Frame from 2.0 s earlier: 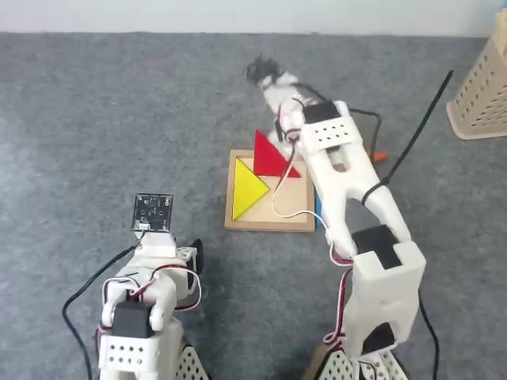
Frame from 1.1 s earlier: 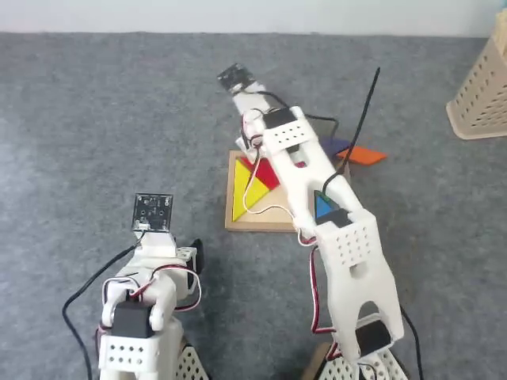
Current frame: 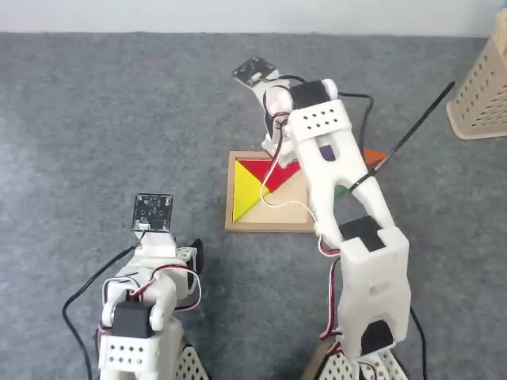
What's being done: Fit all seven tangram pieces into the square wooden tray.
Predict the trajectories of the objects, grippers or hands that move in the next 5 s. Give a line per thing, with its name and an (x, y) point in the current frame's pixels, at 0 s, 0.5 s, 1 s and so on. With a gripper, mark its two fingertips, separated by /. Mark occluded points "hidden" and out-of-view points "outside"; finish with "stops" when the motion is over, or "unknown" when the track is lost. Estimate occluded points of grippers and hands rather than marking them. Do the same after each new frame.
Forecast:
right gripper: (287, 161)/(295, 155) (306, 177)/(315, 172) (326, 192)/(336, 188) (339, 203)/(350, 200) (344, 209)/(355, 206) (349, 214)/(360, 211) (352, 198)/(365, 194) (355, 167)/(371, 161) (355, 167)/(372, 157) (356, 168)/(372, 153) (356, 168)/(373, 149)

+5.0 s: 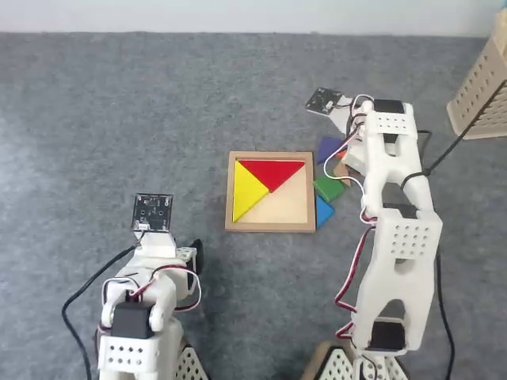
orange parallelogram: (362, 158) (370, 165) (383, 165) (325, 190) (294, 215) (281, 201) (271, 202) (287, 187) (294, 185) (302, 187) (362, 204)
right gripper: (356, 168)/(373, 149) (362, 172)/(378, 155) (372, 170)/(390, 156) (319, 198)/(333, 183) (289, 222)/(302, 207) (277, 211)/(287, 192) (269, 212)/(276, 192) (279, 184)/(297, 182) (284, 179)/(304, 183) (291, 184)/(312, 186) (354, 200)/(373, 201)

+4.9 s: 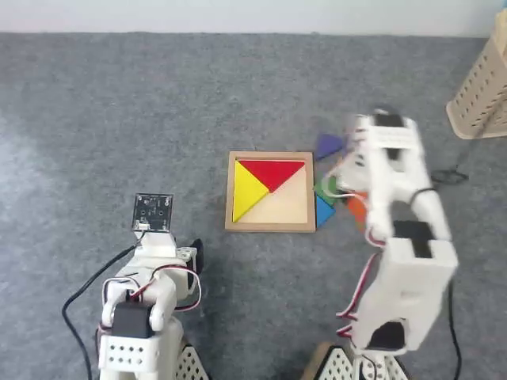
orange parallelogram: (358, 203) (378, 210) (391, 211) (389, 209) (390, 209) (381, 214) hidden hidden (386, 213) stops
right gripper: (350, 199)/(369, 200) (368, 207)/(388, 206) (380, 204)/(401, 203) (377, 207)/(398, 203) (375, 208)/(398, 204) (368, 211)/(390, 208) (365, 214)/(388, 210) stops

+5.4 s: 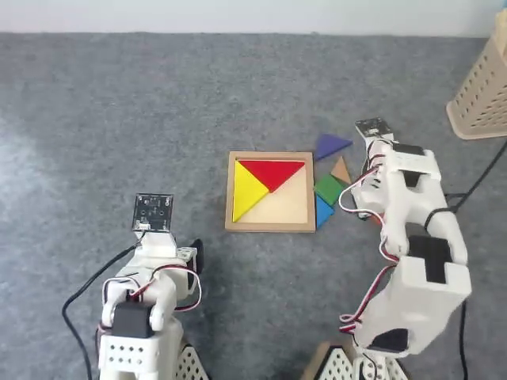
orange parallelogram: (383, 211) hidden hidden hidden hidden hidden (405, 196) (406, 194) (408, 193) (410, 195) (413, 200)
right gripper: (368, 216)/(391, 209) (357, 215)/(380, 207) (356, 208)/(379, 201) (367, 201)/(391, 196) (378, 192)/(403, 195) (387, 181)/(415, 195) (392, 173)/(422, 194) (388, 168)/(421, 192) (385, 163)/(421, 191) (386, 165)/(423, 193) (391, 173)/(427, 197)

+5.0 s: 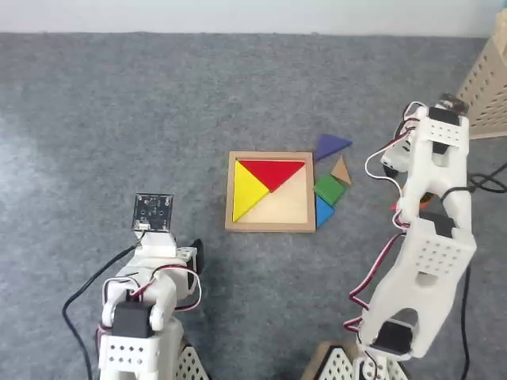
orange parallelogram: (413, 200) (402, 203) (402, 209) (406, 212) (409, 214) (413, 217) hidden hidden hidden hidden hidden
right gripper: (391, 173)/(427, 197) (391, 193)/(425, 211) (381, 203)/(417, 215) (386, 207)/(419, 217) (392, 211)/(421, 219) (397, 215)/(424, 221) (392, 202)/(419, 204) (390, 207)/(417, 207) (390, 212)/(417, 211) (390, 214)/(417, 211) (369, 209)/(396, 203)

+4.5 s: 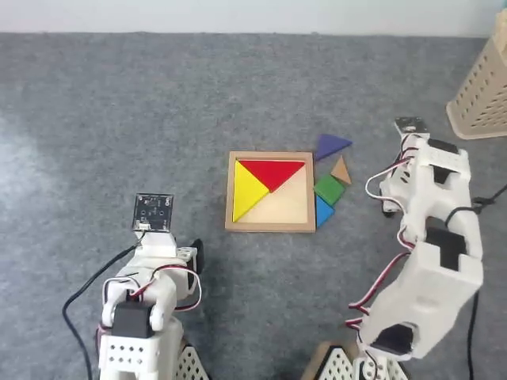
orange parallelogram: hidden hidden (376, 208) (377, 207) (377, 206) (376, 206) hidden (374, 202) (374, 199) (372, 199) (376, 197)
right gripper: (390, 214)/(417, 211) (369, 209)/(396, 203) (358, 209)/(383, 201) (359, 214)/(385, 206) (359, 212)/(385, 205) (350, 187)/(378, 186) (337, 193)/(367, 198) (351, 197)/(383, 206) (360, 184)/(389, 201) (337, 172)/(371, 187) (343, 176)/(376, 190)

